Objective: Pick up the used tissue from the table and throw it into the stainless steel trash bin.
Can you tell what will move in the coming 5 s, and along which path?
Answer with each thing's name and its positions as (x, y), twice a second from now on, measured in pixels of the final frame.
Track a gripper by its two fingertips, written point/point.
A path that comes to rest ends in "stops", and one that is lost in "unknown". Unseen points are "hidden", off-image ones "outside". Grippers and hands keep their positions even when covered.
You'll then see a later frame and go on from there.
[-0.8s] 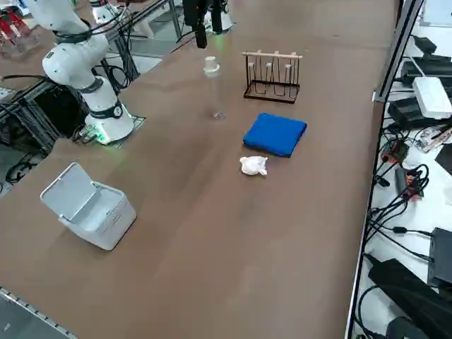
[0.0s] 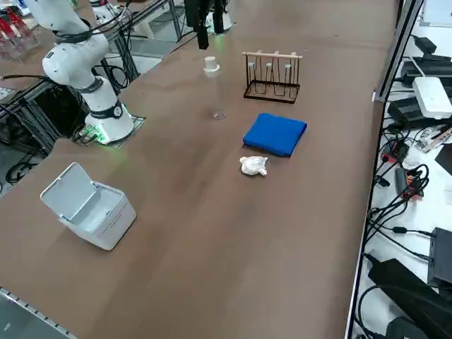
crumpled white tissue: (254, 165) (254, 165) (254, 165) (254, 165) (254, 165) (254, 165) (253, 165) (250, 165) (248, 164) (218, 163) (181, 165)
gripper: (204, 49)/(220, 33) (212, 68)/(228, 52) (240, 107)/(249, 89) (252, 135)/(258, 117) (251, 155)/(256, 137) (253, 167)/(258, 150) (252, 174)/(257, 157) (251, 177)/(255, 161) (251, 173)/(252, 166) (222, 170)/(224, 165) (176, 171)/(178, 166)

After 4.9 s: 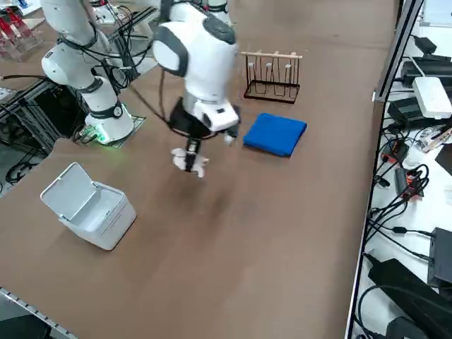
crumpled white tissue: (189, 162) (157, 174) (125, 186) (93, 198) hidden hidden hidden hidden hidden hidden hidden
gripper: (190, 169)/(191, 164) (137, 185)/(140, 180) (106, 195)/(110, 190) (88, 199)/(94, 190) (82, 208)/(97, 186) (94, 202)/(110, 177) (168, 136)/(175, 114) (206, 90)/(211, 69) (227, 55)/(234, 38) (205, 43)/(217, 26) (189, 40)/(207, 22)

